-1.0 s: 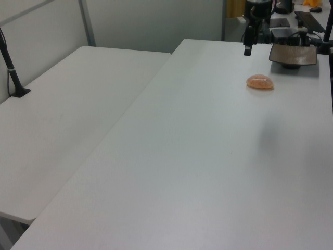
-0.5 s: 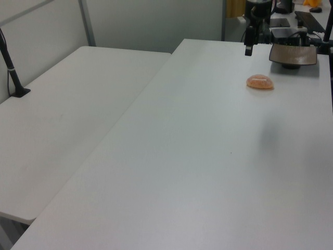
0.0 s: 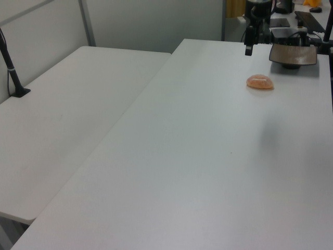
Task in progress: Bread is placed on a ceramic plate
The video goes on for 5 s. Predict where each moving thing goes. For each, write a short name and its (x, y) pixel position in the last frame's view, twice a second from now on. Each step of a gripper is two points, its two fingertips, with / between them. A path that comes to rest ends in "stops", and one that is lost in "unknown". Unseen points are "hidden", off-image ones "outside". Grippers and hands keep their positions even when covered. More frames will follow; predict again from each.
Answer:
bread roll: (260, 82) (260, 82) (260, 82) (260, 82) (260, 82) (260, 82) (260, 80) (261, 65) (282, 49) (291, 49) (291, 52)
gripper: (254, 45)/(248, 55) (259, 37)/(251, 48) (264, 41)/(257, 52) (266, 56)/(260, 67) (262, 67)/(257, 79) (262, 74)/(258, 85) (262, 78)/(261, 83) (260, 64)/(259, 66) (283, 46)/(282, 48) (295, 46)/(293, 49) (296, 43)/(291, 53)

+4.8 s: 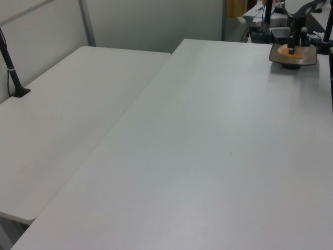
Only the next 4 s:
gripper: (295, 46)/(292, 53) (295, 43)/(290, 53) (287, 38)/(281, 46) (282, 20)/(275, 23) (266, 27)/(256, 31) (258, 37)/(249, 47) (254, 45)/(245, 55) (253, 47)/(244, 56) (252, 50)/(244, 58)

